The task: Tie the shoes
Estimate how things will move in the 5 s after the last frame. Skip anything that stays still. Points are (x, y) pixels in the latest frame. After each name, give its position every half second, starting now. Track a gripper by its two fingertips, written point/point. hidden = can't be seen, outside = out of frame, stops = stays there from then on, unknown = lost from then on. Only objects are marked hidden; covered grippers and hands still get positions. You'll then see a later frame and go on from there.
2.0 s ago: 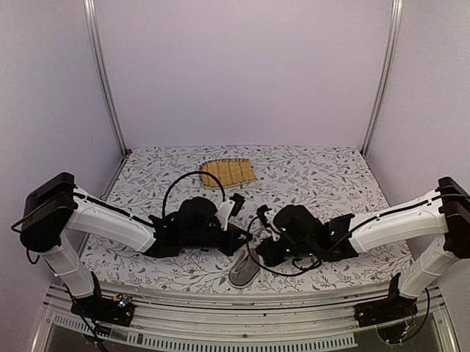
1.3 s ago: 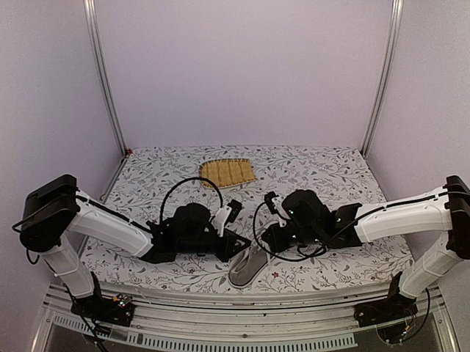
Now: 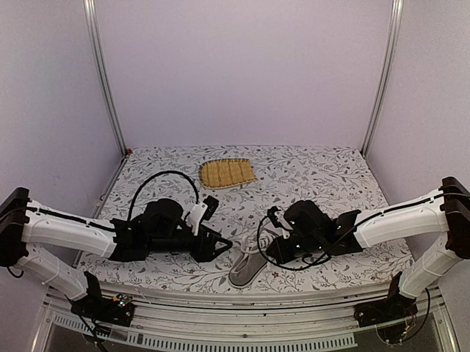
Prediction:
robot's left gripper: (221, 236)/(231, 244) (233, 231)/(241, 233) (240, 240)/(247, 242) (246, 241)/(249, 242) (246, 244)/(247, 244) (246, 244)/(246, 244) (246, 240)/(246, 240) (246, 239)/(246, 239) (248, 240)/(248, 240) (248, 240)/(248, 240) (240, 233)/(244, 234)
robot's right gripper: (267, 252)/(268, 252) (267, 252)/(267, 252) (267, 252)/(267, 252) (267, 252)/(267, 252) (260, 238)/(261, 238) (249, 240)/(249, 240) (248, 247)/(248, 247) stops

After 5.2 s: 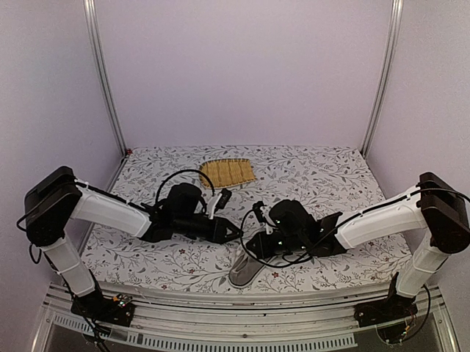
robot's left gripper: (237, 233)/(242, 234) (240, 241)/(244, 242) (244, 241)/(247, 241) (247, 244)/(248, 244) (245, 246)/(245, 246) (244, 244)/(244, 244) (245, 244)/(245, 244) (244, 244)/(244, 244) (242, 243)/(242, 243) (237, 242)/(237, 242) (224, 240)/(224, 240)
robot's right gripper: (248, 246)/(248, 246) (248, 246)/(248, 246) (248, 246)/(248, 246) (249, 246)/(249, 246) (251, 243)/(254, 242) (245, 248)/(256, 243) (239, 248)/(245, 245) (243, 249)/(244, 248) (257, 237)/(257, 237) (265, 238)/(265, 238) (271, 239)/(271, 239)

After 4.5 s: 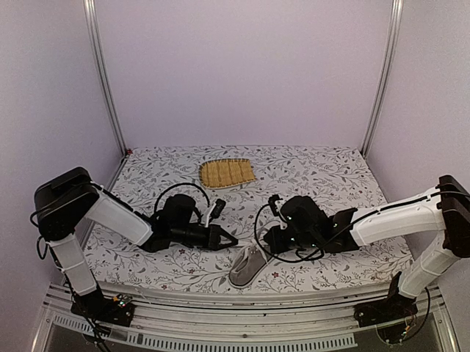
robot's left gripper: (236, 241)/(236, 241) (223, 240)/(223, 240) (219, 239)/(219, 239) (214, 226)/(222, 226) (244, 228)/(248, 233) (252, 237)/(254, 242) (254, 240)/(255, 242) stops
robot's right gripper: (265, 238)/(266, 238) (271, 240)/(271, 239) (275, 239)/(275, 239) (271, 232)/(286, 229) (257, 249)/(263, 247) (255, 246)/(262, 245) (256, 247)/(262, 246) (260, 246)/(261, 246) (274, 250)/(274, 250) (264, 241)/(270, 241) (258, 241)/(263, 241)

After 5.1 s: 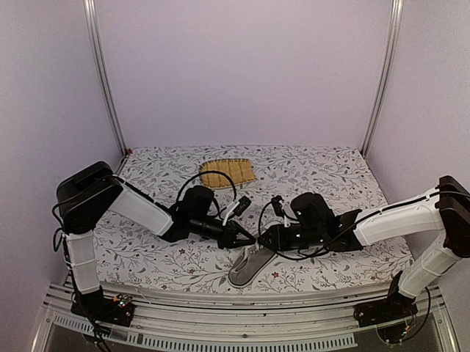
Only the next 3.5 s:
robot's left gripper: (254, 241)/(255, 242) (254, 241)/(255, 242) (254, 241)/(255, 242) (254, 241)/(255, 242) (254, 241)/(255, 242) (254, 241)/(255, 242) (251, 231)/(256, 238) (222, 175)/(235, 181)
robot's right gripper: (258, 241)/(264, 241) (265, 236)/(274, 236) (258, 244)/(264, 243) (255, 243)/(259, 242) (257, 245)/(258, 245) (267, 249)/(268, 249) (269, 249)/(279, 248) (283, 204)/(304, 206)

